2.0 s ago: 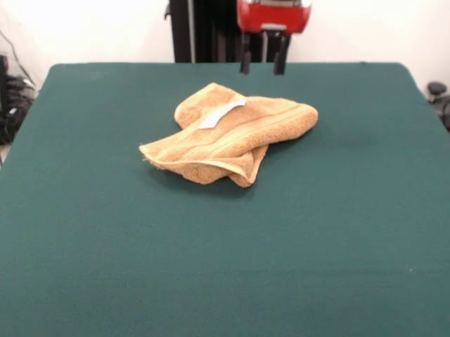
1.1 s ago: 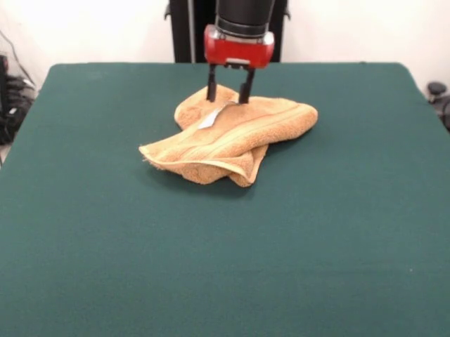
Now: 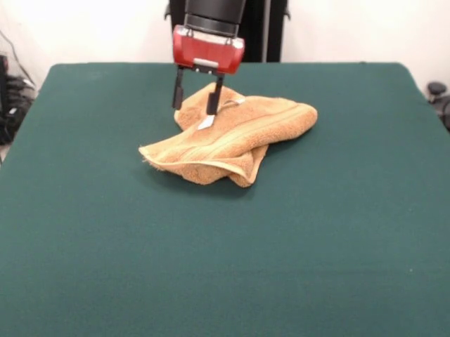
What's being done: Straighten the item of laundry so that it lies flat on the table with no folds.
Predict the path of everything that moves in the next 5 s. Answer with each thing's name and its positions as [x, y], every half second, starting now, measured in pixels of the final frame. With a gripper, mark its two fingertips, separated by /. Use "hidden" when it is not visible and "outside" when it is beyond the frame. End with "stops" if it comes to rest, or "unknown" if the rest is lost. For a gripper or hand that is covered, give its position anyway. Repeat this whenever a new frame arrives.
red gripper with black fingers: [176, 109]/[211, 114] [184, 114]/[217, 119] [190, 120]/[221, 124] [192, 121]/[224, 125] [190, 115]/[223, 120] [188, 108]/[222, 113] [189, 108]/[223, 113] [198, 116]/[231, 120] [205, 123]/[234, 125] [222, 122]/[231, 123] [222, 110]/[232, 111]

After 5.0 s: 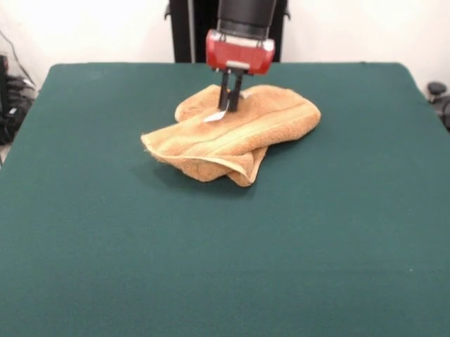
orange towel: [231, 129] [244, 114] [259, 103] [280, 84] [314, 51] [355, 29] [359, 15] [387, 11] [390, 15] [400, 17] [419, 31]
red gripper with black fingers: [222, 110]/[232, 111] [243, 75]/[253, 76] [263, 49]/[274, 51] outside outside outside outside outside outside outside outside

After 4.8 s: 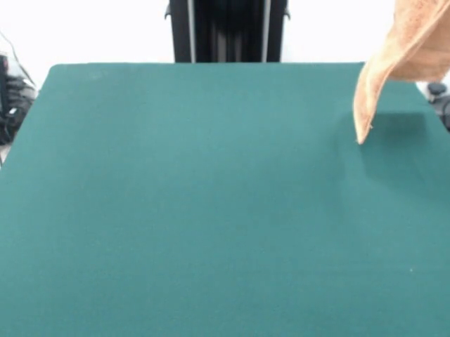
orange towel: [418, 18] [422, 62] [404, 84] [355, 85] [323, 90] [302, 95] [275, 99] [257, 101] [241, 124] [226, 132] [226, 132]
red gripper with black fingers: outside outside outside outside outside outside [204, 4]/[215, 3] [204, 4]/[215, 3] [175, 32]/[188, 30] [159, 39]/[195, 37] [173, 29]/[209, 28]

